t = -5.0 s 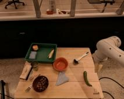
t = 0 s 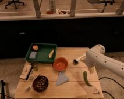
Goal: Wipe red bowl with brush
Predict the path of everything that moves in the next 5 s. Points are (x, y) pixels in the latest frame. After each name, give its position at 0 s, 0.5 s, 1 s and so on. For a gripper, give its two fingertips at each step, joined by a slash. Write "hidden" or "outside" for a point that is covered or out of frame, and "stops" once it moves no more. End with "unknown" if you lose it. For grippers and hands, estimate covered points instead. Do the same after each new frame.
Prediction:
robot's right gripper: (91, 73)/(82, 62) (92, 73)/(82, 63) (93, 74)/(82, 64) (92, 73)/(82, 63) (91, 69)/(82, 59) (89, 67)/(82, 57) (88, 65)/(81, 56) (87, 64)/(80, 55) (87, 64)/(80, 56) (85, 62)/(82, 58) (84, 61)/(84, 60)

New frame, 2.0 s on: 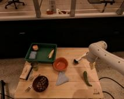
robot's right gripper: (91, 69)/(82, 59) (89, 67)/(82, 57) (88, 65)/(81, 56) (87, 64)/(80, 55) (87, 64)/(80, 56) (85, 62)/(82, 58) (84, 61)/(84, 60) (85, 61)/(84, 60) (85, 59)/(84, 58) (86, 59)/(85, 58) (86, 58)/(85, 58)

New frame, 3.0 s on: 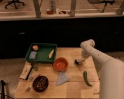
white dish brush with black bristles: (82, 60) (81, 59) (80, 59) (79, 59) (78, 59) (77, 59) (77, 59) (76, 59) (75, 59) (74, 59) (73, 59)
robot's right gripper: (84, 61)/(84, 60) (85, 61)/(84, 60) (85, 59)/(84, 58) (86, 59)/(85, 58) (86, 58)/(85, 58) (85, 58)/(85, 57) (85, 58)/(84, 57) (83, 58)/(83, 57) (81, 58)/(81, 57) (79, 58)/(78, 58) (75, 58)/(74, 58)

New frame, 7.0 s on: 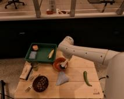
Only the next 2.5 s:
white dish brush with black bristles: (66, 61) (66, 61) (66, 60) (66, 60) (67, 59) (68, 58)
robot's right gripper: (68, 61)/(68, 60) (68, 61)/(67, 60) (68, 60)/(67, 60) (68, 60)/(67, 59) (69, 59)/(68, 59) (69, 57)/(69, 57)

